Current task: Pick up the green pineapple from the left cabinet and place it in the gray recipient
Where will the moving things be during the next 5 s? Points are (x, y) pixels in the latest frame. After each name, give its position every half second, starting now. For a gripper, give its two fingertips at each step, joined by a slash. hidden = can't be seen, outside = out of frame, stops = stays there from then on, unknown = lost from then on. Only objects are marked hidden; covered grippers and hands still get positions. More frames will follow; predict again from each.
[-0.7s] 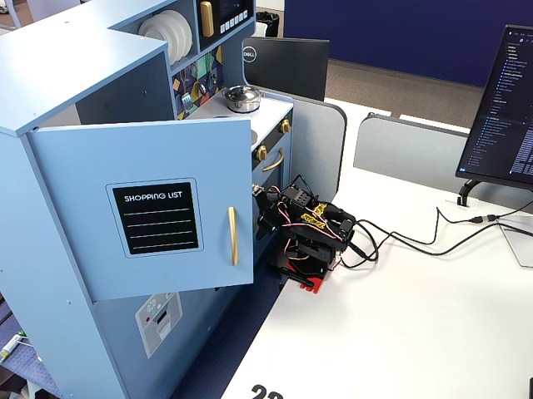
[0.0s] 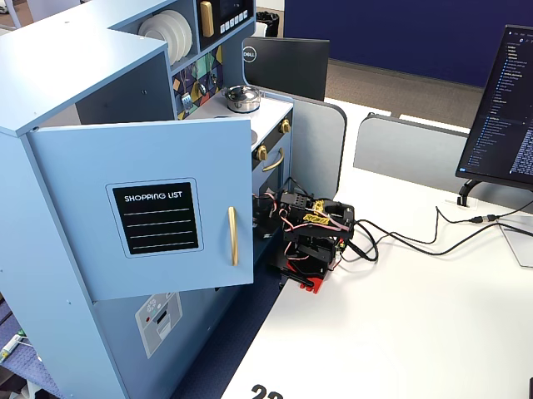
black robot gripper: (233, 239)/(232, 234) (222, 233)/(221, 223) (211, 226)/(211, 212) (198, 220)/(200, 202) (184, 215)/(186, 198) (177, 209)/(178, 200) (205, 185)/(207, 177) (212, 141)/(215, 134) (208, 127)/(212, 120) (213, 135)/(220, 123) (228, 177)/(232, 167)

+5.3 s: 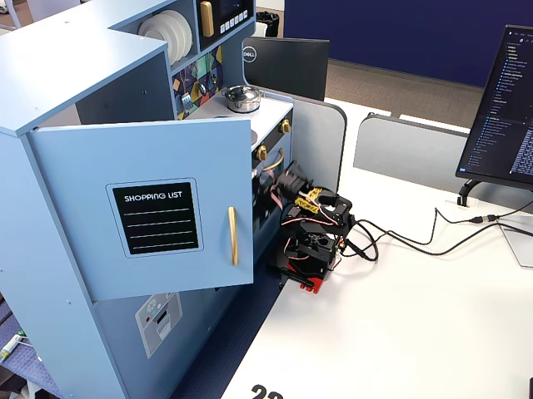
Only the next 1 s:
black robot gripper: (246, 234)/(243, 229) (257, 242)/(253, 239) (257, 241)/(253, 238)

